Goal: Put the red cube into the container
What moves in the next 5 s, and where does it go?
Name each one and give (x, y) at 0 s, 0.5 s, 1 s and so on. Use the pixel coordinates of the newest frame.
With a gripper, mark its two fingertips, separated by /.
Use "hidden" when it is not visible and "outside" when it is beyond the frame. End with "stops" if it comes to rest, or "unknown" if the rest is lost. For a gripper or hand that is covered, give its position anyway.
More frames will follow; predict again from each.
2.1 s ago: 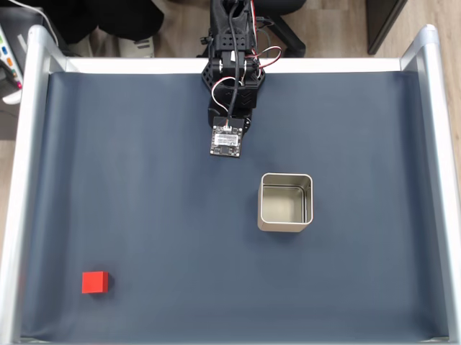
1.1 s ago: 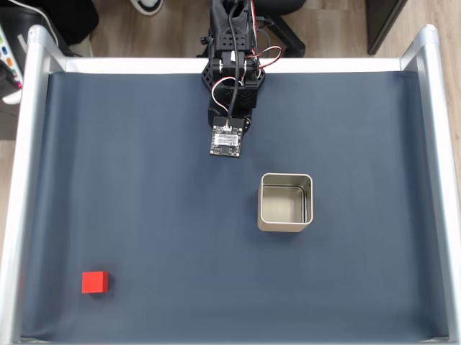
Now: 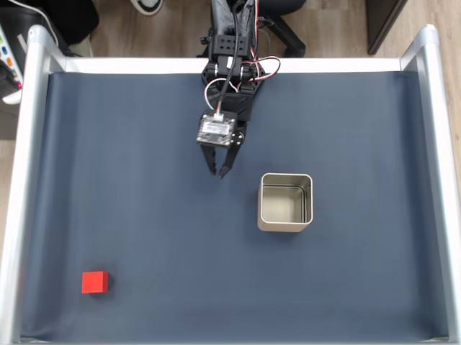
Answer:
red cube: (95, 282) (95, 282) (95, 282) (95, 282) (95, 282) (95, 282) (95, 282) (95, 282) (93, 282) (85, 279) (81, 277)
gripper: (217, 179)/(217, 179) (177, 184)/(177, 184) (126, 200)/(126, 200) (87, 226)/(98, 232) (73, 249)/(104, 271) (66, 264)/(100, 288) (78, 275)/(114, 297) (75, 279)/(108, 299) (72, 276)/(98, 292) (71, 275)/(87, 285) (70, 275)/(83, 283)

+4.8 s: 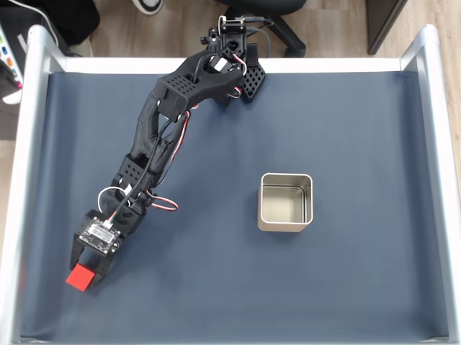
red cube: (81, 277) (83, 277) (93, 278) (160, 251) (227, 224) (261, 210) (275, 204) (286, 199) (287, 201) (287, 205) (292, 197)
gripper: (70, 275)/(84, 284) (72, 274)/(85, 282) (84, 273)/(96, 281) (132, 267)/(146, 273) (208, 236)/(225, 238) (270, 205)/(286, 202) (278, 203)/(293, 199) (277, 205)/(292, 201) (279, 207)/(293, 202) (279, 207)/(299, 201) (277, 207)/(309, 199)

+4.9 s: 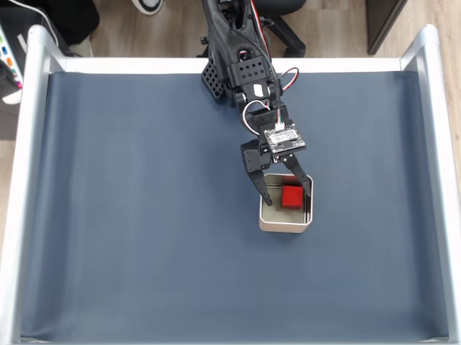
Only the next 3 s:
gripper: (277, 207)/(309, 199) (278, 209)/(310, 200) (283, 207)/(283, 207) (243, 195)/(243, 195) (235, 184)/(235, 184) (232, 163)/(232, 163) (231, 146)/(231, 146)

